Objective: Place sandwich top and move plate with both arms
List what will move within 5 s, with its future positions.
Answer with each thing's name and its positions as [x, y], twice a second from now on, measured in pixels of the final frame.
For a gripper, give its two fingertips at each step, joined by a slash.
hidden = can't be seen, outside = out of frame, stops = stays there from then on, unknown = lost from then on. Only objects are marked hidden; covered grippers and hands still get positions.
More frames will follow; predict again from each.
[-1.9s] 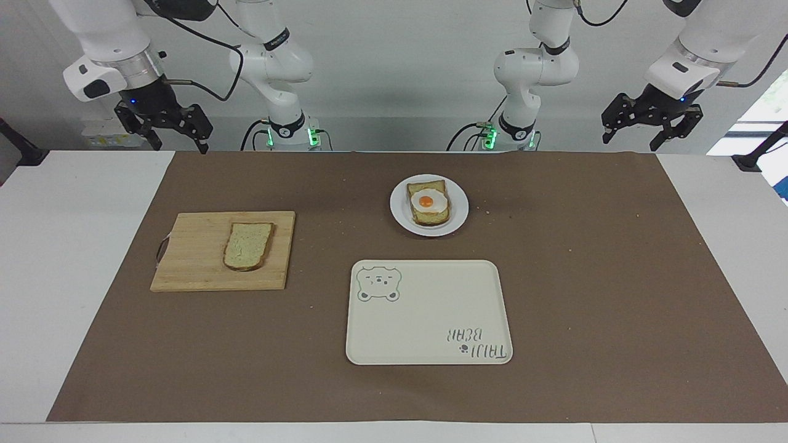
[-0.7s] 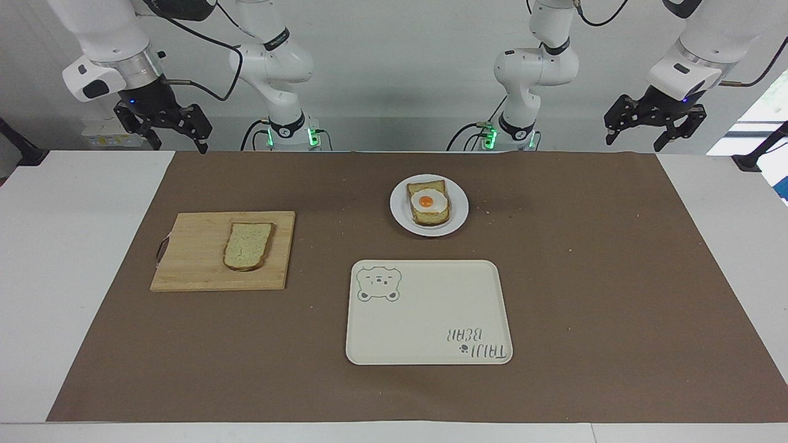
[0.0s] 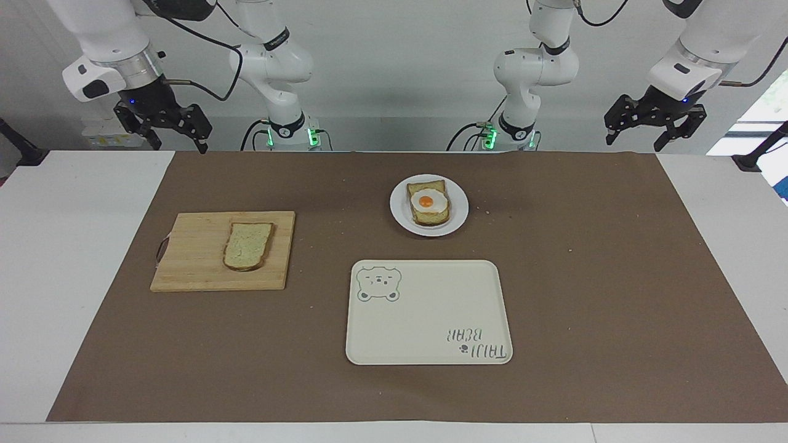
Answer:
robot's right gripper: [159, 146]/[202, 150] [157, 146]/[200, 150] [155, 146]/[198, 150] [155, 146]/[198, 150] [154, 147]/[198, 149] [158, 147]/[202, 149] [161, 157]/[203, 159] [179, 198]/[218, 200] [195, 231]/[231, 233] [208, 251]/[241, 252] [215, 252]/[247, 252]

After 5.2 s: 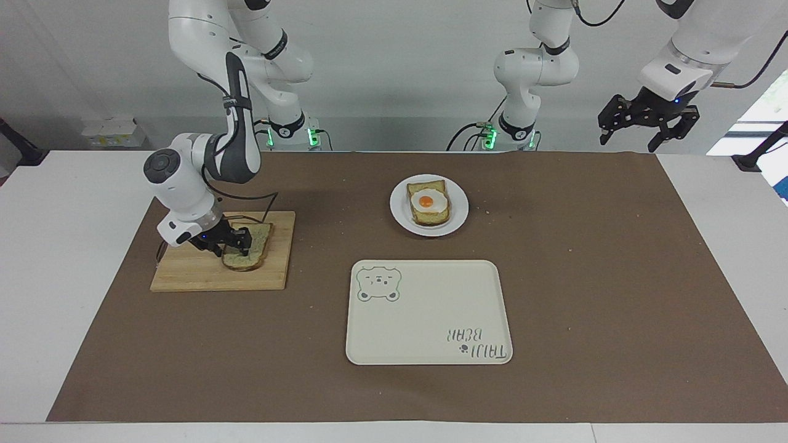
plain bread slice: [248, 246] [249, 246] [250, 248] [255, 241] [317, 222] [367, 203] [410, 191] [428, 193] [430, 198] stops
robot's right gripper: [220, 254]/[245, 253] [226, 255]/[236, 254] [229, 257]/[232, 257] [233, 241]/[236, 240] [300, 223]/[303, 222] [349, 204]/[352, 203] [395, 190]/[398, 189] [411, 189]/[413, 188] [418, 199]/[421, 199] [398, 206]/[422, 202] [367, 223]/[400, 218]

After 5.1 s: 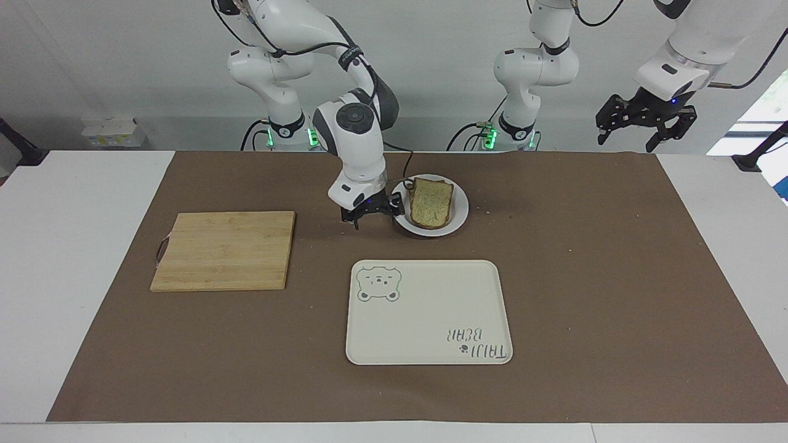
robot's left gripper: [603, 141]/[647, 148] [599, 141]/[643, 148] [584, 140]/[628, 148] [561, 148]/[598, 162] [522, 190]/[548, 203] [493, 202]/[514, 213] [473, 205]/[491, 216] [466, 206]/[481, 216] [458, 206]/[466, 211] [456, 205]/[458, 206] [459, 206]/[460, 207]
robot's right gripper: [358, 227]/[392, 223] [314, 244]/[350, 244] [279, 242]/[318, 246] [256, 215]/[297, 221] [223, 186]/[263, 196] [185, 172]/[224, 183] [152, 162]/[194, 168] [153, 150]/[198, 151] [165, 152]/[210, 152] [165, 151]/[210, 151] [171, 151]/[216, 151]

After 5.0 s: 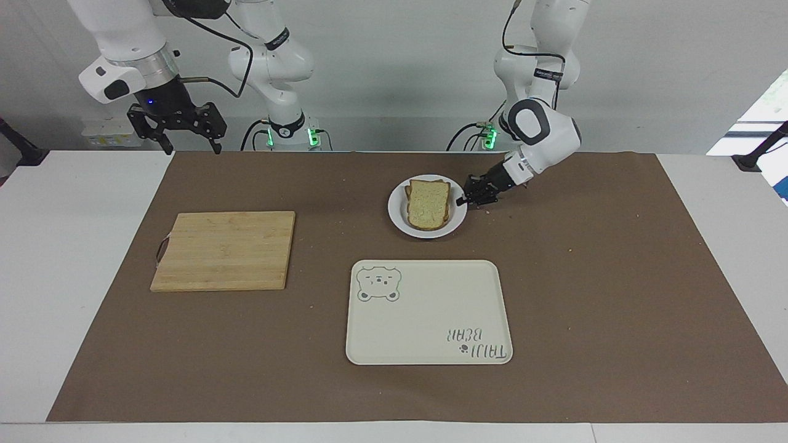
plain bread slice: [427, 204] [447, 223] [452, 258] [446, 291] [437, 303] stops
white round plate: [427, 207] [446, 225] [449, 258] [446, 291] [435, 304] stops
toast with fried egg: [426, 204] [445, 221] [447, 254] [443, 286] [432, 298] stops
robot's left gripper: [458, 205]/[459, 206] [480, 220]/[480, 221] [486, 251]/[487, 251] [482, 281]/[483, 281] [465, 293]/[471, 294] [479, 285]/[500, 291] [509, 249]/[537, 259] [581, 191]/[622, 200] [626, 134]/[674, 141] [632, 117]/[678, 122] [641, 120]/[687, 124]

